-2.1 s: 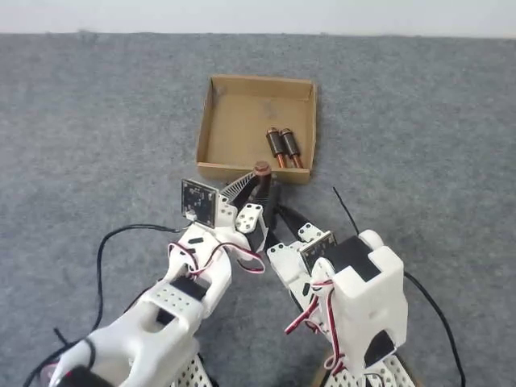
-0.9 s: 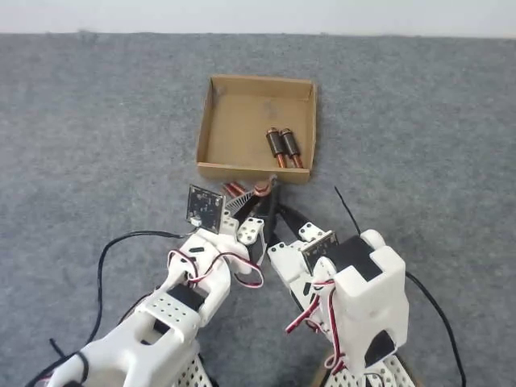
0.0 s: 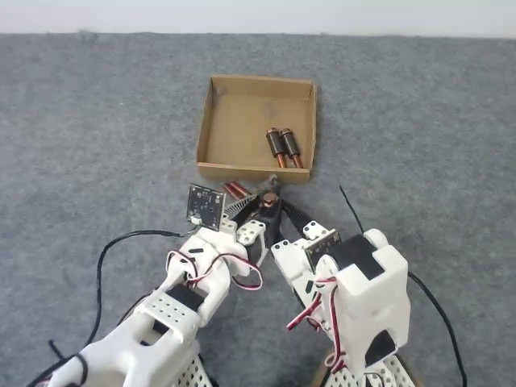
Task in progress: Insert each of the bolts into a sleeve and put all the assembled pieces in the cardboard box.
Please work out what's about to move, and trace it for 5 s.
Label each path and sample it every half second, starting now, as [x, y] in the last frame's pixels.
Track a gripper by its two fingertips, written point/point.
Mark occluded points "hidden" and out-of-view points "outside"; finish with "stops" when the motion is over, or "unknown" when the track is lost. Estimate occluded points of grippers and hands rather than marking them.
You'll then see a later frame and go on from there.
copper bolt: [269, 209] [269, 209] hidden [270, 210] [270, 210] [270, 210] [270, 210] [270, 210] [270, 210] [270, 210] [282, 178]
black sleeve: [271, 212] [271, 212] [271, 212] [271, 212] [271, 212] [271, 212] [271, 212] [271, 212] [271, 212] [271, 212] [282, 180]
left gripper: [259, 197]/[276, 204] [259, 198]/[276, 205] [254, 181]/[272, 182] [212, 167]/[218, 168] [204, 186]/[218, 188] [194, 206]/[213, 208] [163, 204]/[178, 204] [142, 205]/[156, 204] [132, 207]/[145, 207] [126, 217]/[138, 216] [130, 228]/[143, 227]
right gripper: [264, 210]/[280, 204] [264, 210]/[280, 204] [264, 210]/[280, 204] [264, 210]/[280, 204] [264, 210]/[280, 204] [264, 210]/[280, 204] [264, 210]/[280, 204] [264, 210]/[280, 204] [264, 210]/[280, 204] [264, 210]/[280, 204] [276, 176]/[293, 171]

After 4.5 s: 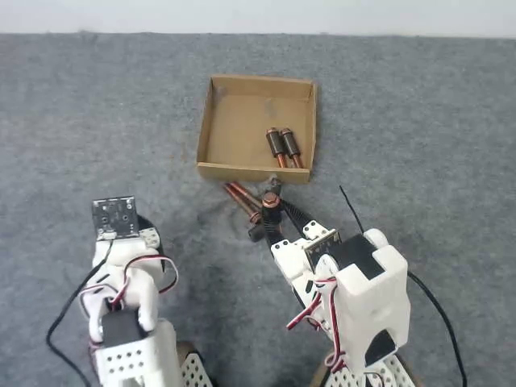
copper bolt: [270, 210] [282, 178] [287, 146] [287, 123] [297, 127] [307, 144] [307, 149] stops
black sleeve: [271, 212] [282, 180] [287, 146] [287, 121] [292, 116] hidden hidden hidden [308, 146] stops
left gripper: [126, 217]/[138, 216] [130, 228]/[143, 227] [132, 235]/[146, 234] [132, 235]/[146, 234] [133, 235]/[147, 234] stops
right gripper: [264, 210]/[280, 204] [276, 176]/[293, 171] [280, 142]/[298, 137] [279, 118]/[296, 115] [287, 121]/[304, 119] [298, 139]/[315, 138] [297, 146]/[316, 143] [299, 142]/[320, 138] [307, 138]/[329, 134] [326, 156]/[349, 152] [334, 197]/[358, 193]

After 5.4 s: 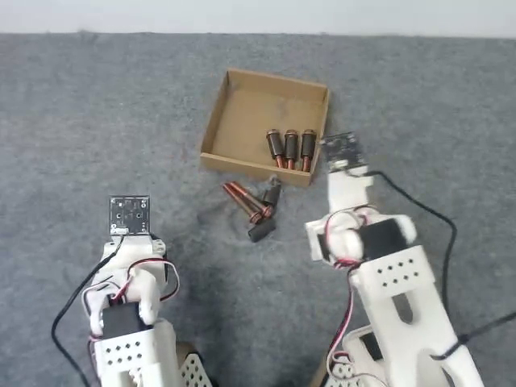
black sleeve: [272, 195] hidden hidden hidden [272, 195] [282, 200] [295, 205] [322, 217] [354, 228] [387, 240] [399, 244]
left gripper: [136, 237]/[149, 236] [134, 238]/[147, 237] [132, 239]/[145, 238] [132, 239]/[145, 238] [132, 239]/[145, 238] [132, 239]/[145, 238] [132, 239]/[145, 238] [132, 239]/[145, 238] [132, 239]/[145, 238] [132, 239]/[145, 238] [120, 228]/[134, 227]
right gripper: [324, 222]/[347, 218] [297, 209]/[320, 207] [271, 197]/[293, 197] [265, 196]/[285, 196] [263, 196]/[281, 198] [274, 199]/[290, 199] [287, 203]/[304, 202] [314, 214]/[330, 213] [346, 224]/[362, 225] [380, 235]/[395, 240] [392, 238]/[407, 245]

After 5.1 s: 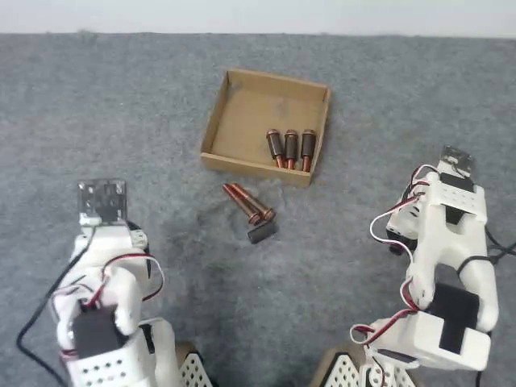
left gripper: [116, 224]/[130, 223] [173, 214]/[186, 220] [239, 206]/[235, 226] [246, 202]/[243, 220] [254, 199]/[250, 215] [260, 199]/[256, 215] [261, 201]/[256, 217] [262, 204]/[258, 219] [264, 204]/[259, 219] [267, 204]/[261, 220] [266, 197]/[262, 212]

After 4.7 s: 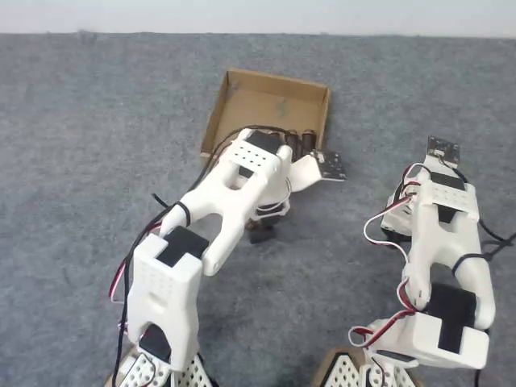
black sleeve: [395, 237] [395, 237] [395, 237] [395, 237] [395, 237] [395, 237] [395, 237] hidden hidden hidden [347, 126]
copper bolt: [238, 209] [238, 209] [238, 209] [238, 209] [237, 212] [235, 217] [233, 222] stops
left gripper: [265, 205]/[260, 221] [267, 192]/[263, 206] [267, 193]/[263, 206] [266, 197]/[262, 209] [264, 195]/[262, 207] [261, 190]/[262, 200] [259, 185]/[262, 194] [221, 197]/[228, 203] [175, 215]/[184, 216] [139, 228]/[150, 226] [140, 230]/[151, 227]
right gripper: [388, 233]/[404, 239] [388, 233]/[404, 239] [388, 233]/[404, 239] [388, 233]/[404, 239] [388, 233]/[404, 239] [388, 233]/[404, 239] [388, 233]/[404, 239] [383, 225]/[399, 230] [376, 215]/[392, 220] [366, 195]/[383, 199] [343, 136]/[360, 138]

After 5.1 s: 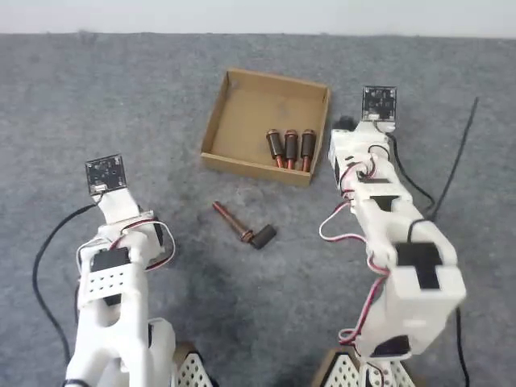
black sleeve: [347, 126] [352, 96] [324, 150] [286, 188] [252, 204] [243, 217] [243, 218] [243, 219] hidden hidden hidden
copper bolt: hidden hidden hidden hidden hidden hidden hidden [198, 152] [209, 168] [220, 183] [231, 198]
left gripper: [140, 230]/[152, 227] [140, 230]/[152, 227] [142, 230]/[153, 227] [142, 230]/[153, 227] [142, 230]/[153, 227] [152, 204]/[164, 202] [175, 173]/[187, 171] [194, 143]/[206, 143] [206, 159]/[218, 158] [217, 174]/[230, 174] [229, 189]/[242, 189]
right gripper: [339, 124]/[356, 126] [343, 96]/[361, 96] [316, 149]/[334, 146] [279, 189]/[297, 184] [244, 206]/[260, 198] [235, 220]/[252, 210] stops

